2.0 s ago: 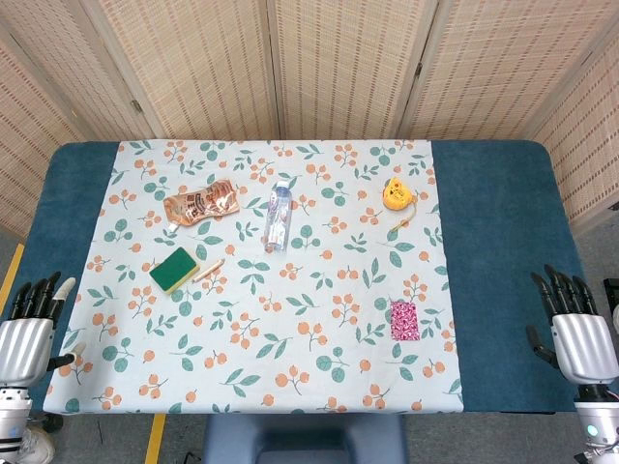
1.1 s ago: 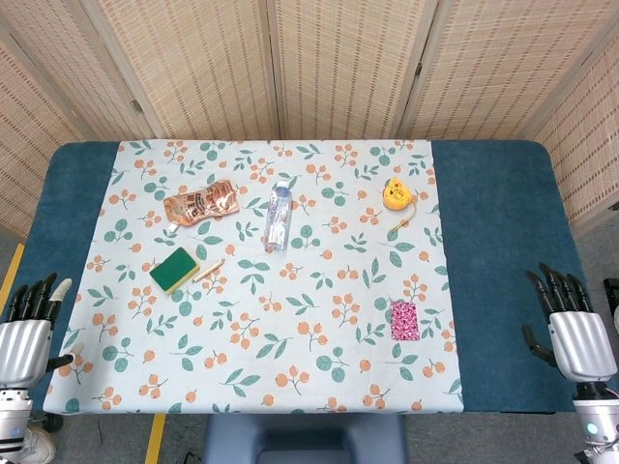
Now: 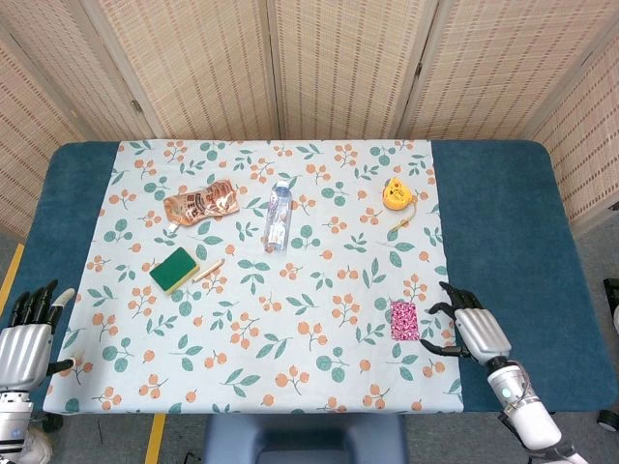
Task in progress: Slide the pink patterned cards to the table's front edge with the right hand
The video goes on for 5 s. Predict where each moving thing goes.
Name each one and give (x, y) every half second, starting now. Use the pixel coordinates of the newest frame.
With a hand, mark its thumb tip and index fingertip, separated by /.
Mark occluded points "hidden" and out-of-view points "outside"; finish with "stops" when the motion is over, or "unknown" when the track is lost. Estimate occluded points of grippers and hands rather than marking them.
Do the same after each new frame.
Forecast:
pink patterned card: (404, 321) (404, 321) (402, 321) (394, 321) (393, 321) (391, 321) (374, 321) (364, 320) (364, 319) (361, 330) (357, 353)
pink patterned card: (404, 321) (404, 321) (403, 321) (397, 321) (395, 321) (394, 321) (377, 321) (364, 320) (364, 320) (363, 322) (364, 326)
left robot hand: (81, 352)/(73, 289) (80, 356)/(70, 292) (79, 357)/(70, 293) (80, 358)/(71, 294) (81, 360)/(71, 296) (81, 360)/(71, 296) (79, 360)/(68, 297) stops
right robot hand: (422, 340)/(428, 312) (405, 343)/(415, 318) (399, 343)/(407, 319) (384, 341)/(394, 317) (381, 341)/(389, 316) (395, 346)/(404, 322) (379, 345)/(388, 321) (369, 341)/(377, 316) (358, 334)/(366, 308) (354, 348)/(361, 321) (353, 371)/(358, 341)

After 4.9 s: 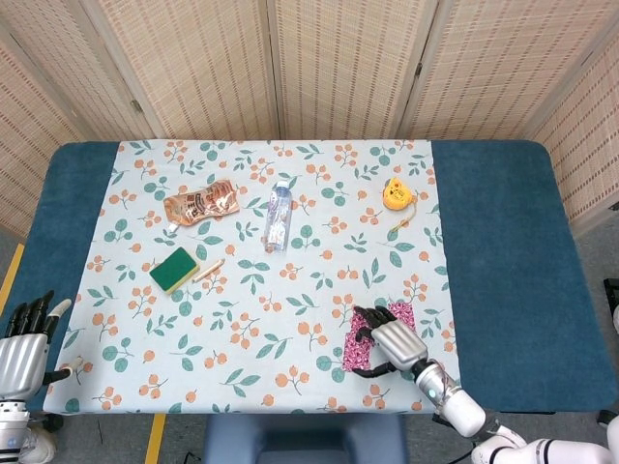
pink patterned card: (357, 352) (355, 356) (355, 358) (355, 359) (355, 359) (351, 368) stops
right robot hand: (353, 370)/(358, 340) (354, 372)/(359, 342) (353, 379)/(356, 348) (355, 378)/(358, 347) (354, 369)/(360, 339) (353, 377)/(356, 347) (359, 367)/(363, 336) (378, 347)/(377, 310) (395, 344)/(393, 304) (399, 341)/(397, 304) (401, 341)/(398, 302)

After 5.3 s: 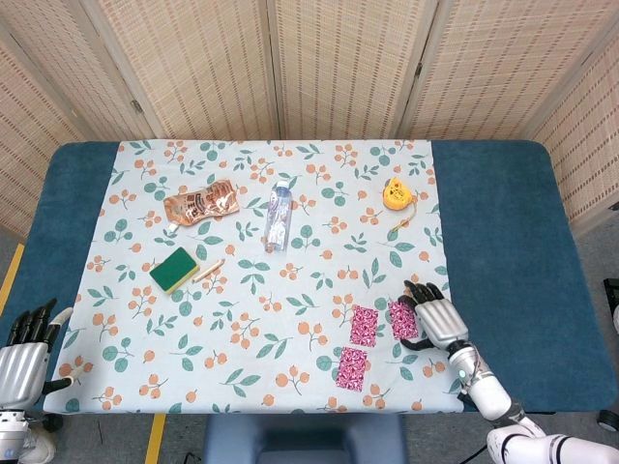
pink patterned card: (403, 320) (397, 328) (371, 349) (358, 361) (352, 367) stops
right robot hand: (401, 340)/(399, 301) (396, 346)/(395, 311) (371, 367)/(370, 331) (358, 380)/(357, 343) (352, 386)/(351, 349) (351, 387)/(351, 348) (350, 389)/(349, 346) (353, 384)/(353, 337) (362, 363)/(364, 313) (367, 348)/(370, 301) (363, 347)/(367, 304)

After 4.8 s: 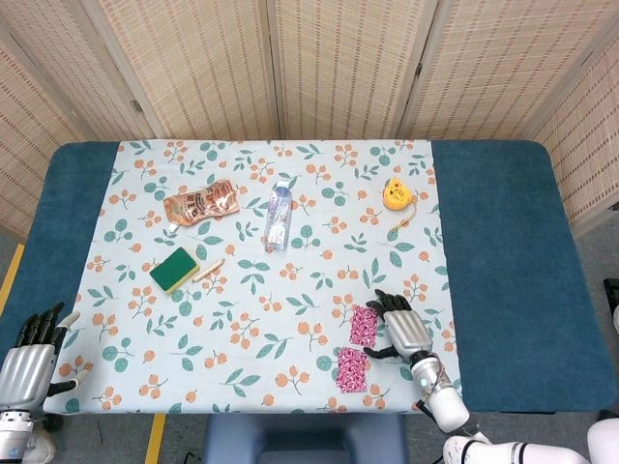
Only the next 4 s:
pink patterned card: (364, 326) (364, 326) (364, 326) (365, 330) (355, 358) (351, 368) stops
right robot hand: (364, 349)/(367, 304) (363, 346)/(367, 304) (363, 344)/(367, 306) (366, 349)/(368, 310) (357, 377)/(354, 337) (354, 388)/(350, 347) (353, 391)/(349, 347) (352, 391)/(348, 344) (385, 368)/(383, 318)

